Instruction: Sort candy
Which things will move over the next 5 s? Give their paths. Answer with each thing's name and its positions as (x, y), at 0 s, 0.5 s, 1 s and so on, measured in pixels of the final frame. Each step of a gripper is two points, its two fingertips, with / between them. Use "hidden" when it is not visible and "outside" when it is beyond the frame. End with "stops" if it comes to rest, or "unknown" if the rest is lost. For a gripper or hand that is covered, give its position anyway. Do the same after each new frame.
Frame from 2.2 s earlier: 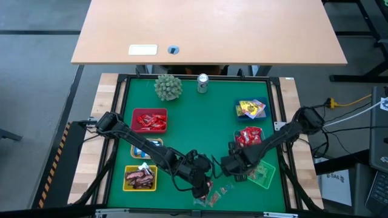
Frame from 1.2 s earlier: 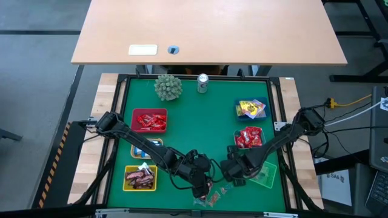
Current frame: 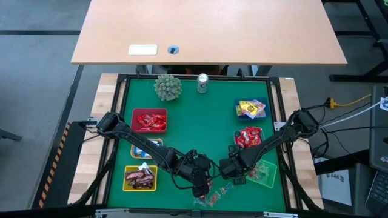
robot's left gripper: (208, 172)/(210, 178) (208, 171)/(210, 177) (207, 174)/(208, 180) (200, 185)/(200, 191) (189, 197)/(189, 204) (190, 200)/(190, 207) (192, 196)/(192, 204) (195, 191)/(196, 199) (196, 191)/(197, 198) (196, 190)/(197, 197) (199, 181)/(200, 188)
robot's right gripper: (235, 171)/(234, 162) (236, 172)/(235, 163) (236, 172)/(235, 163) (236, 169)/(236, 166) (233, 171)/(232, 170) (247, 175)/(246, 175) (258, 176)/(258, 175) (261, 177)/(258, 169) (247, 195)/(243, 184) (232, 194)/(227, 184) (229, 189)/(225, 180)

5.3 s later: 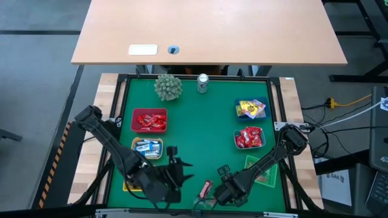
robot's right gripper: (231, 189)/(228, 183) (231, 188)/(230, 184) (238, 183)/(238, 182) (255, 175)/(254, 174) (261, 168)/(260, 165) (261, 171)/(257, 163) (242, 183)/(238, 174) (220, 194)/(213, 188) (215, 188)/(208, 182) (214, 187)/(208, 181) (212, 186)/(208, 182)

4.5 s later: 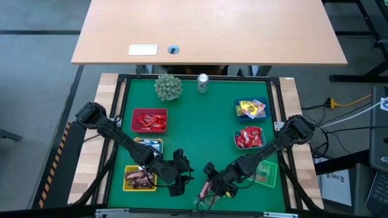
dark red snack bar: (206, 190) (205, 190) (204, 190) (200, 188) (195, 182) (194, 182) (194, 181) (194, 179) (194, 179) (194, 179) (184, 180)
robot's left gripper: (194, 172)/(194, 178) (194, 171)/(194, 178) (194, 171)/(194, 178) (189, 184)/(187, 190) (188, 182)/(187, 188) (189, 180)/(188, 186) (189, 179)/(189, 185) (191, 176)/(190, 182) stops
robot's right gripper: (214, 187)/(208, 181) (212, 186)/(208, 182) (210, 184)/(209, 183) (208, 184)/(208, 184) (205, 180)/(205, 180) (204, 180)/(204, 180) (204, 180)/(204, 180) (202, 178)/(202, 178) (203, 178)/(203, 178) (203, 180)/(203, 179) (208, 179)/(207, 175)

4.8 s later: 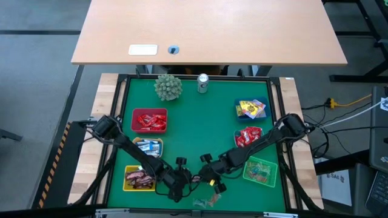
dark red snack bar: (193, 179) (169, 180) (151, 179) (145, 177) (144, 177) (144, 178) hidden hidden hidden hidden hidden
robot's left gripper: (190, 178)/(190, 181) (178, 181)/(178, 184) (136, 180)/(136, 183) (133, 178)/(134, 181) (134, 178)/(136, 184) (145, 184)/(147, 190) (150, 190)/(151, 196) (151, 189)/(153, 195) (157, 183)/(158, 190) (174, 170)/(174, 177) (184, 140)/(183, 148)
robot's right gripper: (205, 181)/(203, 177) (213, 184)/(211, 180) (216, 187)/(214, 183) (217, 188)/(214, 184) (218, 191)/(214, 184) (223, 199)/(218, 191) (220, 201)/(214, 194) (219, 199)/(213, 192) (217, 196)/(214, 192) (217, 196)/(214, 192) (223, 193)/(220, 189)

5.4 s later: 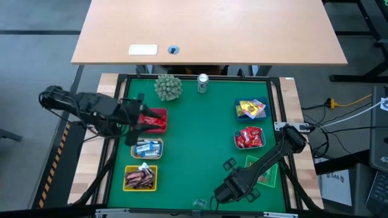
robot's left gripper: (164, 119)/(163, 127) (157, 129)/(156, 136) (154, 128)/(153, 135) (151, 124)/(151, 131) (149, 122)/(148, 129) (151, 113)/(152, 119) (152, 113)/(153, 120) (152, 111)/(153, 118) stops
robot's right gripper: (242, 181)/(239, 177) (256, 173)/(253, 168) (265, 164)/(263, 159) (264, 162)/(262, 158) (265, 166)/(261, 156) (251, 168)/(246, 158) (223, 185)/(219, 174) (218, 188)/(214, 177) (209, 199)/(204, 188) (206, 203)/(202, 192) (205, 205)/(201, 195)

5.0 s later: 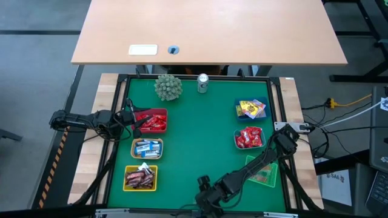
robot's right gripper: (205, 205)/(201, 195) (205, 206)/(201, 196) (204, 203)/(202, 198) (204, 203)/(203, 198) (204, 203)/(203, 198) (205, 201)/(205, 200) (228, 189)/(228, 188) (250, 180)/(249, 179) (264, 175)/(263, 175) (264, 177)/(263, 174) (260, 174)/(258, 167)

